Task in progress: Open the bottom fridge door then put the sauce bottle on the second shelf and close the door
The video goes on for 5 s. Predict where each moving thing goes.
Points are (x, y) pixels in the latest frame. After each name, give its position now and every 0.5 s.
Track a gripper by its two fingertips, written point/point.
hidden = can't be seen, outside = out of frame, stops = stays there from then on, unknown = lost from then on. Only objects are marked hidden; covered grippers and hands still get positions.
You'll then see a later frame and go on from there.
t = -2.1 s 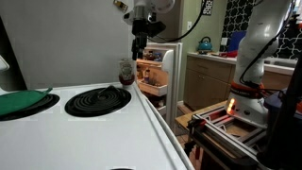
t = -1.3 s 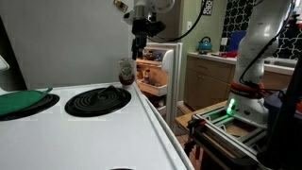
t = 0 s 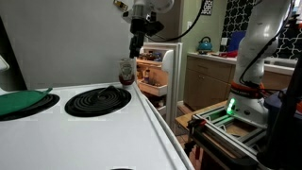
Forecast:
ketchup bottle: (126, 73) (127, 73) (127, 73) (127, 66) (148, 52) (163, 53) (167, 57) (164, 64) (160, 75) (157, 79) (155, 80)
gripper: (132, 58)/(137, 57) (127, 61)/(132, 61) (127, 65)/(130, 65) (127, 58)/(130, 59) (148, 41)/(152, 41) (163, 47)/(165, 48) (166, 50)/(167, 51) (162, 55)/(163, 56) (161, 68)/(160, 70) (158, 71)/(157, 74) (156, 72)/(155, 75)

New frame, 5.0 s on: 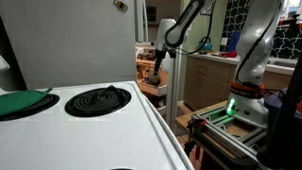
ketchup bottle: (155, 80) (155, 77) (154, 77) (152, 79) (150, 80) stops
gripper: (156, 72)/(155, 75) (156, 69)/(155, 73) (154, 70)/(153, 74) (153, 72)/(151, 76) (151, 73)/(149, 78) (151, 74)/(149, 78) (151, 76)/(149, 79) stops

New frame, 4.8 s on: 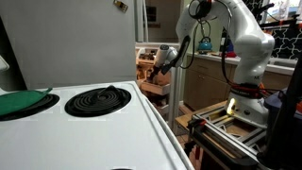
gripper: (156, 74)/(151, 79) (155, 77)/(151, 82) (159, 73)/(155, 77) (161, 70)/(157, 74) (159, 69)/(155, 73) (152, 64)/(149, 67) (156, 58)/(155, 59) (161, 50)/(160, 51) (161, 49)/(161, 49) (169, 39)/(166, 40) (178, 37)/(174, 39)

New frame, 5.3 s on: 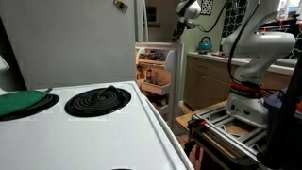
ketchup bottle: (151, 82) (151, 82) (151, 82) (150, 83) (146, 84) (139, 87) hidden hidden hidden hidden hidden
white fridge door with shelves: (159, 82) (159, 82) (159, 82) (158, 83) (156, 84) (151, 86) (145, 88) (142, 88) stops
gripper: (178, 39)/(174, 41) (178, 40)/(174, 41) (179, 42)/(175, 42) (178, 45)/(173, 43) (175, 45)/(172, 40) (169, 42)/(168, 35) (168, 41)/(168, 33) (165, 42)/(166, 34) (160, 44)/(164, 37) (161, 42)/(166, 37) (168, 33)/(173, 29)

